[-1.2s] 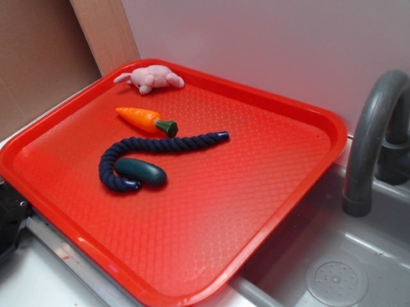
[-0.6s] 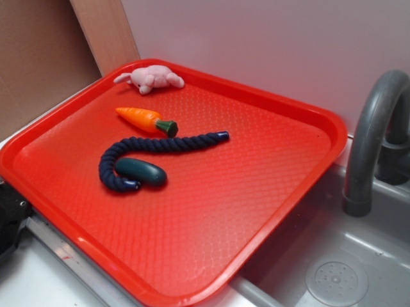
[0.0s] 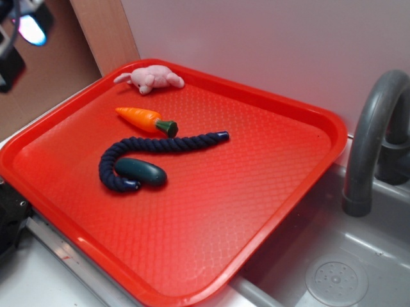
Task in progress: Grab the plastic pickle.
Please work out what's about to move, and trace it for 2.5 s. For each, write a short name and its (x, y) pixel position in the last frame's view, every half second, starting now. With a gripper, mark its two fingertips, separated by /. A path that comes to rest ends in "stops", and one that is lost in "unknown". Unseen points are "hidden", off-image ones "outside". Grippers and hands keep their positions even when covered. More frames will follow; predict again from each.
dark green plastic pickle: (141, 172) (141, 172) (142, 171) (148, 164) (142, 163) (95, 110)
navy blue rope: (150, 151) (150, 151) (150, 149) (152, 143) (152, 138) (149, 138)
robot's right gripper: (44, 46)/(20, 80) (127, 98)/(98, 130) (153, 157)/(118, 187) (164, 169)/(134, 195) (160, 178)/(139, 197) (110, 107)/(101, 126)

